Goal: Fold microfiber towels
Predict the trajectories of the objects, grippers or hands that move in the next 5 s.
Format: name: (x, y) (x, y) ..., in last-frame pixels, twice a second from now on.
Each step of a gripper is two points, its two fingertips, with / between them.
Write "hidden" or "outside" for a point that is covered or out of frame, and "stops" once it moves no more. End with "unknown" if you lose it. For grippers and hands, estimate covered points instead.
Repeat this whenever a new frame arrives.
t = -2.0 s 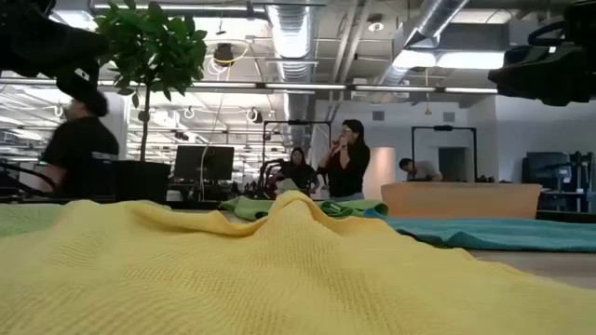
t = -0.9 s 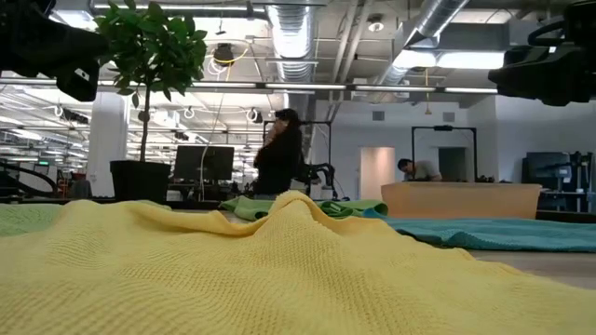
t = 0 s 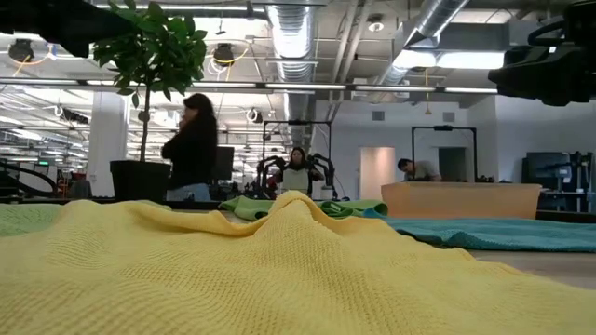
robot's left gripper: (137, 27)/(137, 27) (145, 3)/(145, 3) (138, 30)/(138, 30) (151, 35)/(151, 35) (198, 100)/(198, 100) (232, 134)/(232, 134) (236, 180)/(238, 183) (259, 214)/(261, 219) (256, 207)/(259, 212) (259, 209)/(259, 209) (257, 179)/(257, 179)
robot's right gripper: (494, 76)/(490, 76) (494, 76)/(490, 76) (493, 71)/(489, 70) (493, 46)/(489, 50) (493, 20)/(490, 23) (473, 54)/(473, 55) (467, 60)/(466, 61) (466, 58)/(465, 59) (466, 58)/(465, 59) (466, 59)/(465, 59) (450, 85)/(449, 85)

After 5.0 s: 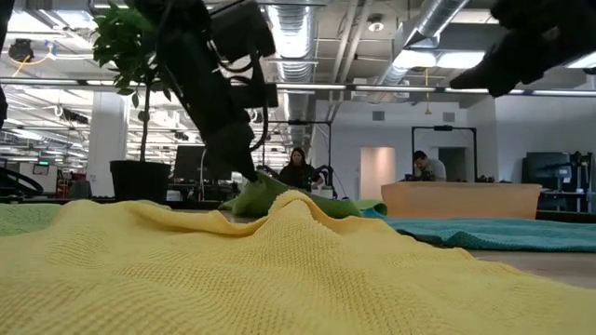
green microfiber towel: (294, 201) (290, 191) (290, 184) (291, 183) (287, 176) (283, 168) (279, 160) (270, 164) (266, 164) stops
robot's left gripper: (257, 179)/(257, 179) (278, 147)/(278, 147) (287, 133)/(287, 133) (288, 132)/(288, 132) (283, 116)/(283, 116) (273, 90)/(273, 90) (269, 72)/(269, 72) (254, 78)/(254, 78) (255, 78)/(255, 78) (262, 74)/(262, 74) (270, 69)/(270, 69)
robot's right gripper: (450, 85)/(449, 85) (416, 135)/(415, 134) (375, 158)/(373, 154) (335, 184)/(334, 177) (342, 198)/(340, 192) (343, 199)/(341, 193) (341, 193)/(340, 186) (326, 159)/(324, 152) (311, 142)/(309, 134) (309, 140)/(306, 133) (314, 149)/(311, 142)

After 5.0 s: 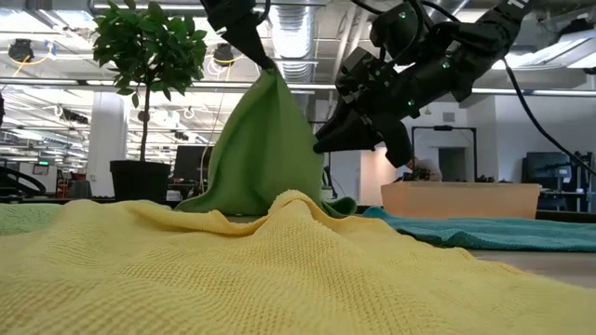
green microfiber towel: (266, 159) (272, 156) (300, 150) (310, 146) (310, 140) (314, 168) (318, 193) (317, 191) stops
robot's left gripper: (270, 68)/(270, 68) (268, 69)/(268, 69) (263, 63)/(263, 63) (262, 67)/(262, 67) (254, 77)/(254, 77) (217, 125)/(217, 125) (211, 151)/(211, 151) (249, 161)/(249, 161) (253, 169)/(253, 168) (263, 176)/(264, 177) (283, 149)/(285, 153)
robot's right gripper: (314, 150)/(311, 143) (321, 137)/(321, 137) (345, 85)/(345, 85) (348, 73)/(348, 73) (345, 79)/(345, 79) (346, 126)/(346, 126) (338, 158)/(338, 158) (338, 151)/(338, 151) (338, 151)/(338, 151) (334, 147)/(334, 147) (334, 145)/(333, 145)

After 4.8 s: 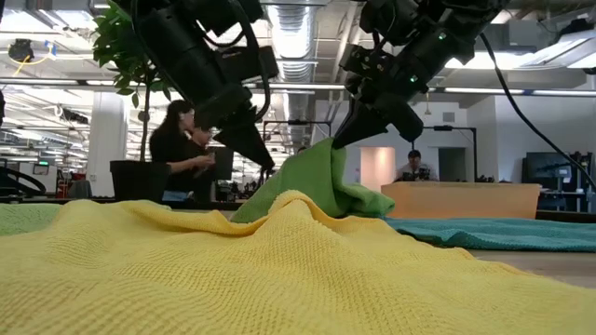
green microfiber towel: (315, 188) (315, 187) (313, 186) (311, 187) (310, 187) (309, 186) (310, 186) (310, 185) (310, 186) (301, 188) (282, 195)
robot's left gripper: (272, 163)/(272, 167) (286, 143)/(292, 146) (288, 157)/(297, 160) (263, 179)/(272, 184) (250, 192)/(258, 197) (231, 212)/(239, 217) (233, 206)/(234, 216) (237, 198)/(239, 208) (243, 194)/(243, 195) (237, 175)/(237, 175) (201, 189)/(201, 189)
robot's right gripper: (333, 145)/(333, 145) (333, 145)/(333, 144) (328, 139)/(328, 138) (328, 139)/(328, 138) (326, 136)/(326, 136) (326, 137)/(326, 136) (323, 132)/(323, 131) (324, 133)/(324, 132) (324, 133)/(324, 132) (343, 155)/(343, 154) (361, 169)/(355, 162)

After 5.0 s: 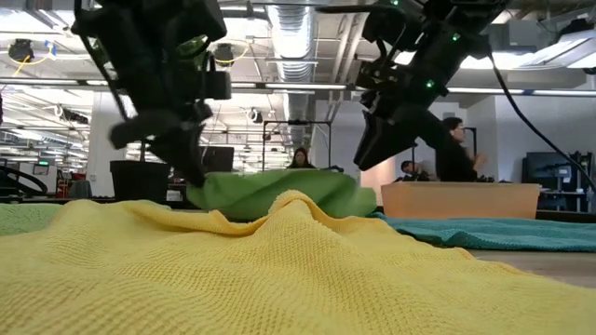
robot's left gripper: (201, 189)/(201, 189) (190, 195)/(190, 195) (191, 195)/(191, 195) (191, 195)/(191, 195) (191, 196)/(191, 196) (191, 196)/(191, 196) (191, 196)/(191, 196) (192, 195)/(192, 196) (188, 198)/(188, 198) (208, 180)/(208, 180) (193, 171)/(193, 171)
robot's right gripper: (361, 169)/(355, 162) (345, 160)/(337, 152) (334, 166)/(329, 160) (316, 189)/(311, 184) (327, 198)/(321, 194) (329, 199)/(324, 195) (328, 197)/(327, 197) (344, 189)/(344, 189) (374, 180)/(373, 180) (373, 176)/(373, 176) (343, 165)/(343, 164)

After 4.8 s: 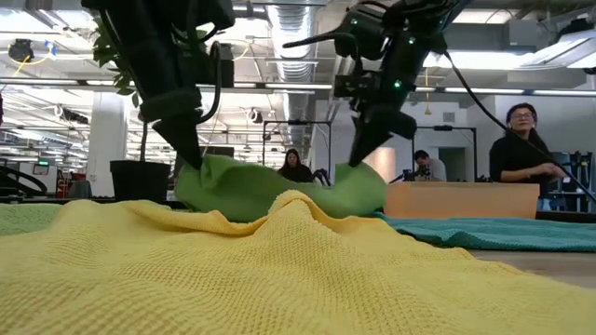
green microfiber towel: (279, 194) (278, 196) (277, 199) (273, 201) (268, 201) (264, 200) (257, 197) (251, 197) (254, 200) (256, 202) (259, 203)
robot's left gripper: (199, 168)/(199, 168) (191, 173)/(191, 173) (191, 179)/(191, 179) (176, 181)/(176, 181) (162, 181)/(162, 181) (179, 178)/(179, 178) (173, 179)/(173, 179) (161, 185)/(161, 185) (182, 184)/(182, 184) (149, 185)/(149, 185) (124, 188)/(124, 188)
robot's right gripper: (351, 163)/(351, 163) (335, 159)/(335, 159) (338, 160)/(338, 160) (366, 176)/(366, 176) (389, 183)/(389, 183) (355, 172)/(354, 172) (325, 174)/(325, 174) (310, 162)/(310, 162) (327, 173)/(327, 173) (359, 174)/(359, 174) (410, 186)/(409, 186)

